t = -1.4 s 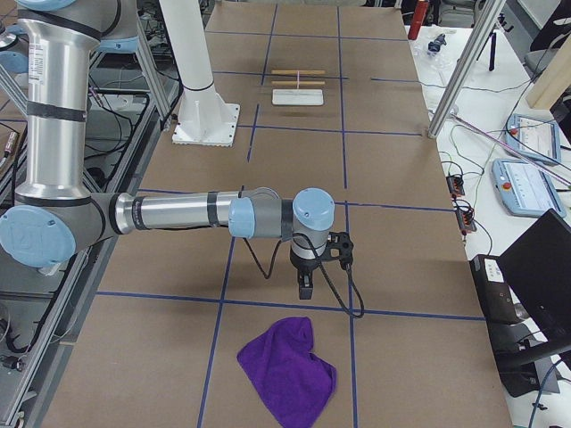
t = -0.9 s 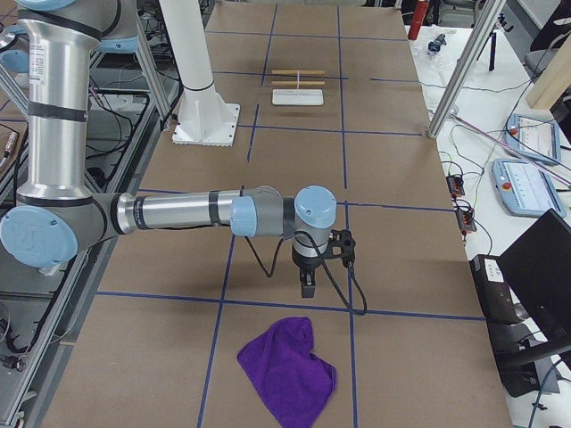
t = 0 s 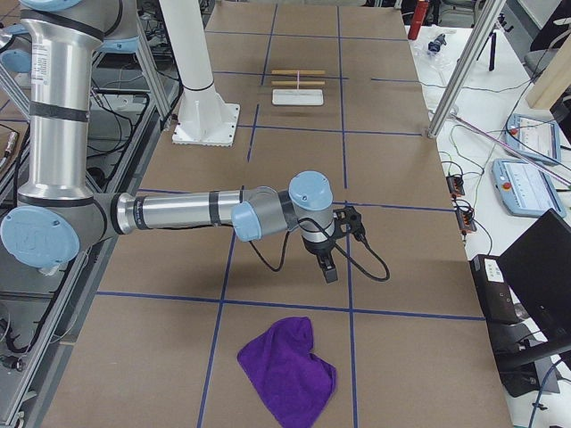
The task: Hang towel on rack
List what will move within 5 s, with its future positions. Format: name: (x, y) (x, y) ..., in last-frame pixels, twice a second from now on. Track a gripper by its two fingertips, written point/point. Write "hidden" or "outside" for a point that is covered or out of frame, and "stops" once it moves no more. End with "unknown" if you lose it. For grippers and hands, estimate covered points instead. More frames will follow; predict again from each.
purple towel: (290, 369) (290, 369) (290, 369) (290, 369) (290, 369) (290, 370) (294, 366) (304, 337) (320, 277) (324, 222) (323, 170)
robot's left gripper: outside outside outside outside outside outside outside outside outside/(331, 1) (337, 10)/(332, 11) (332, 37)/(333, 35)
robot's right gripper: (319, 250)/(330, 278) (318, 249)/(329, 276) (299, 277)/(311, 302) (283, 316)/(296, 340) (275, 321)/(286, 340) (270, 325)/(281, 338) (284, 328)/(284, 329) (309, 294)/(310, 294) (335, 237)/(335, 237) (332, 172)/(333, 173) (329, 114)/(329, 114)

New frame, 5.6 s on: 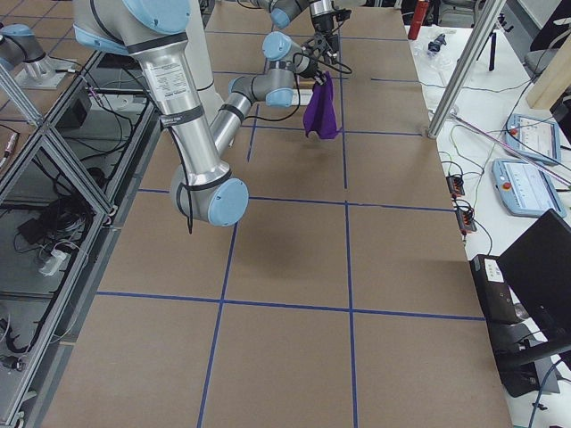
purple towel: (321, 111) (317, 96) (315, 88) (312, 87) (310, 90) (308, 95) (306, 96) (307, 87) (308, 78) stops
robot's left gripper: (327, 65)/(334, 64) (325, 75)/(333, 75) (320, 79)/(328, 78) (322, 80)/(323, 80) (322, 80)/(322, 80) (321, 78)/(321, 78) (316, 65)/(316, 65) (312, 60)/(312, 60) (313, 57)/(313, 57) (316, 58)/(316, 58) (318, 57)/(317, 59)
robot's right gripper: (325, 78)/(325, 78) (319, 61)/(319, 61) (317, 52)/(317, 53) (315, 49)/(315, 50) (311, 51)/(312, 53) (298, 57)/(307, 72) (308, 97)/(317, 115) (311, 149)/(322, 166) (311, 183)/(324, 201) (316, 202)/(331, 221) (318, 224)/(332, 245)

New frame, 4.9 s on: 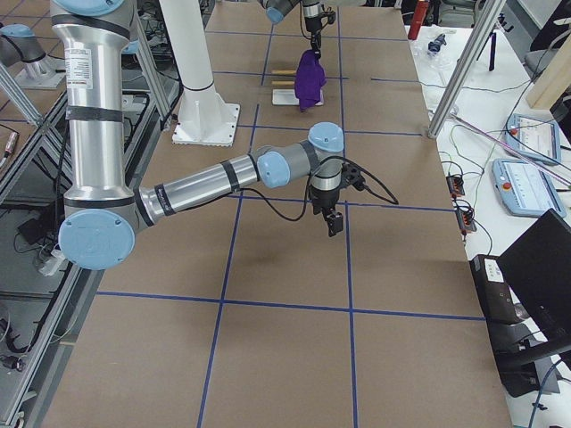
robot's left gripper: (317, 58)/(317, 59) (324, 46)/(319, 53) (338, 6)/(332, 16) outside outside stops
robot's right gripper: (317, 214)/(332, 234) (318, 255)/(330, 279) (308, 277)/(314, 308) (313, 275)/(317, 307) stops

